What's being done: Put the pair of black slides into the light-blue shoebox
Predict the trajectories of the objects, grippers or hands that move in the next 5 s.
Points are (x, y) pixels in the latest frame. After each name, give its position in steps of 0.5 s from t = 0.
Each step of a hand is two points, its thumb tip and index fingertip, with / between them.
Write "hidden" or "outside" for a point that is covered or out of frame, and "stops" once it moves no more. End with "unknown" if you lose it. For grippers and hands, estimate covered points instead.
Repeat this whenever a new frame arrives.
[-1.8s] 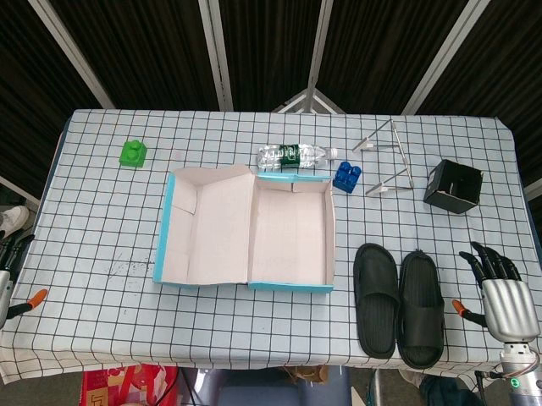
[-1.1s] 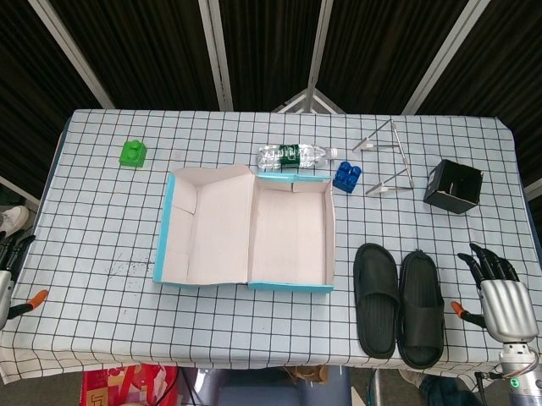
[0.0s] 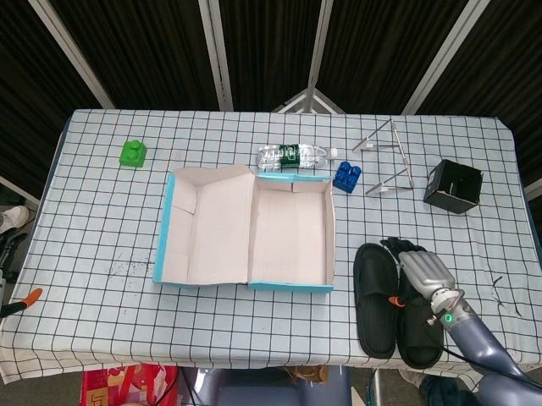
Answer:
black slide sandal: (376, 300) (376, 300) (376, 300) (376, 300) (374, 298) (372, 295) (377, 292) (383, 277) (348, 243) (316, 214) (294, 213)
right robot hand: (390, 299)/(381, 242) (379, 297)/(366, 245) (381, 295)/(368, 250) (382, 293)/(371, 254) (380, 292)/(370, 255) (377, 290)/(368, 253) (384, 287)/(375, 248) (390, 275)/(382, 230) (359, 250)/(354, 200) (329, 229)/(327, 175) (307, 229)/(305, 177)

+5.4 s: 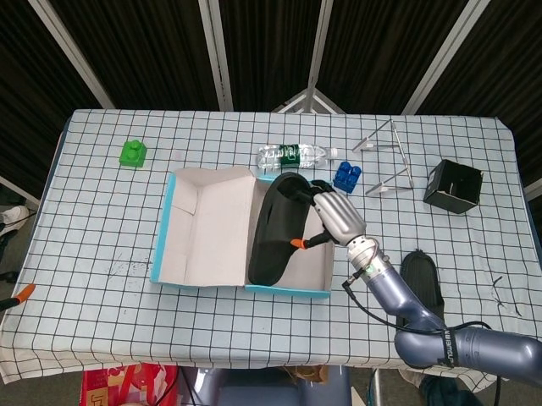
black slide sandal: (279, 228) (266, 238) (262, 245) (257, 252) (253, 259) (251, 264) (248, 261) (246, 250) (244, 250) (242, 256) (244, 258)
light-blue shoebox: (246, 232) (242, 239) (240, 244) (236, 250) (233, 255) (230, 260) (226, 257) (224, 246) (223, 244) (221, 251) (220, 252)
right robot hand: (291, 242)/(286, 192) (277, 248)/(270, 199) (274, 253)/(266, 207) (269, 259)/(263, 214) (268, 265)/(263, 221) (266, 269)/(263, 226) (262, 264)/(260, 221) (259, 253)/(258, 210) (259, 253)/(257, 211) (259, 260)/(257, 218) (261, 262)/(259, 219)

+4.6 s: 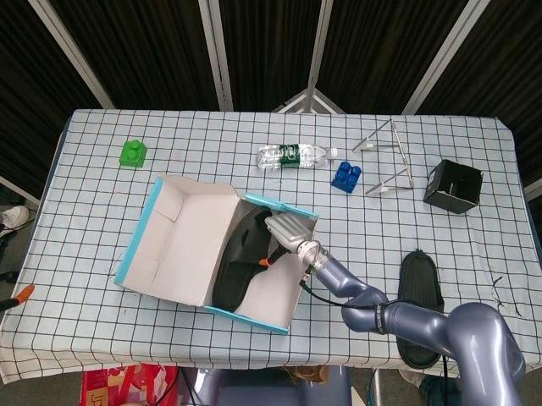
black slide sandal: (242, 257) (245, 258) (250, 257) (249, 257) (251, 258) (254, 261) (257, 261) (261, 267) (259, 265) (255, 260) (251, 258)
light-blue shoebox: (220, 252) (220, 252) (224, 250) (225, 251) (228, 252) (230, 254) (231, 253) (233, 260) (231, 258) (226, 255) (221, 253)
right robot hand: (259, 261)/(257, 219) (262, 262)/(260, 219) (265, 261)/(264, 219) (265, 261)/(264, 219) (270, 264)/(268, 220) (275, 267)/(272, 222) (276, 265)/(272, 220) (279, 271)/(275, 225) (277, 268)/(271, 222) (275, 265)/(267, 216) (274, 264)/(263, 211)

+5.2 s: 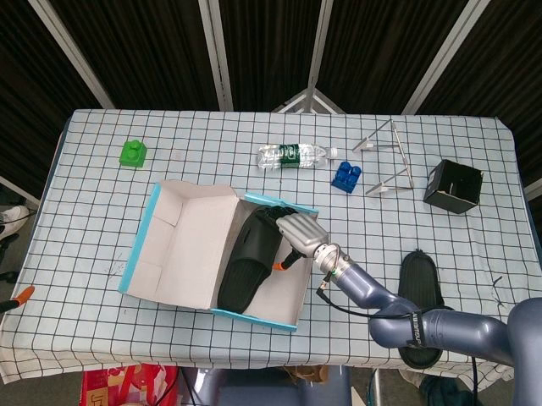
left robot hand: (34, 287)/(18, 233) (35, 288)/(19, 234) (34, 287)/(18, 234) (33, 287)/(17, 235) (33, 287)/(17, 235) (30, 280)/(11, 228) (29, 275)/(4, 221) (20, 272)/(0, 217) (25, 275)/(1, 217) (28, 277)/(3, 222) (29, 277)/(5, 222)
right robot hand: (273, 266)/(258, 211) (265, 268)/(252, 213) (253, 267)/(237, 232) (252, 266)/(239, 232) (249, 262)/(235, 226) (317, 253)/(305, 203) (400, 293)/(396, 241) (421, 321)/(428, 270) (437, 346)/(440, 293) (428, 349)/(433, 298) (424, 348)/(425, 299)

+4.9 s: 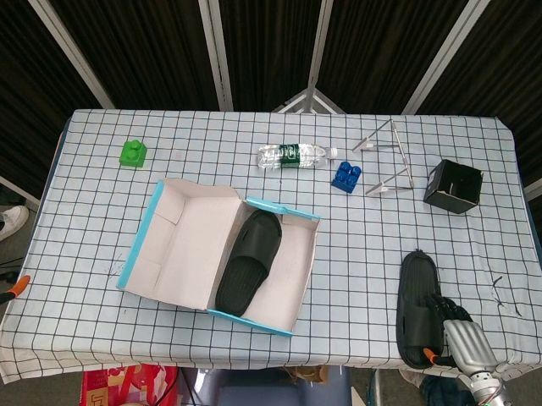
black slide sandal: (420, 310) (419, 308) (418, 306) (414, 273) (334, 251) (282, 262) (272, 255) (271, 258) (276, 264) (290, 257) (282, 254)
right robot hand: (424, 349)/(426, 299) (421, 343)/(419, 299) (419, 340)/(421, 299) (419, 311)/(422, 265) (345, 283)/(345, 232) (295, 288)/(296, 236) (279, 278)/(286, 232) (275, 278)/(287, 236) (279, 283)/(292, 244) (292, 273)/(305, 238) (286, 274)/(298, 235)

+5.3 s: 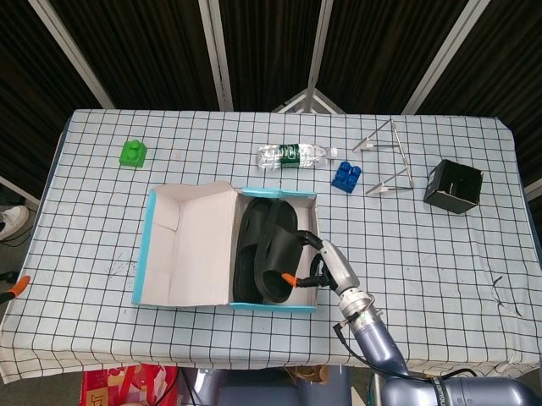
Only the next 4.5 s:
black slide sandal: (255, 251) (255, 251) (257, 251) (259, 255) (262, 258) (268, 260) (271, 261) stops
black slide sandal: (278, 252) (282, 256) (287, 255) (287, 256) (289, 257) (296, 259) (299, 260) stops
light-blue shoebox: (229, 248) (229, 248) (235, 248) (236, 254) (238, 259) (243, 262) (246, 265) stops
right robot hand: (282, 275)/(294, 233) (285, 281)/(293, 239) (289, 282)/(298, 242) (291, 288)/(297, 247) (294, 290)/(299, 247) (300, 293)/(304, 245) (313, 294)/(310, 240) (329, 294)/(321, 236) (351, 269)/(351, 229) (425, 288)/(426, 251)

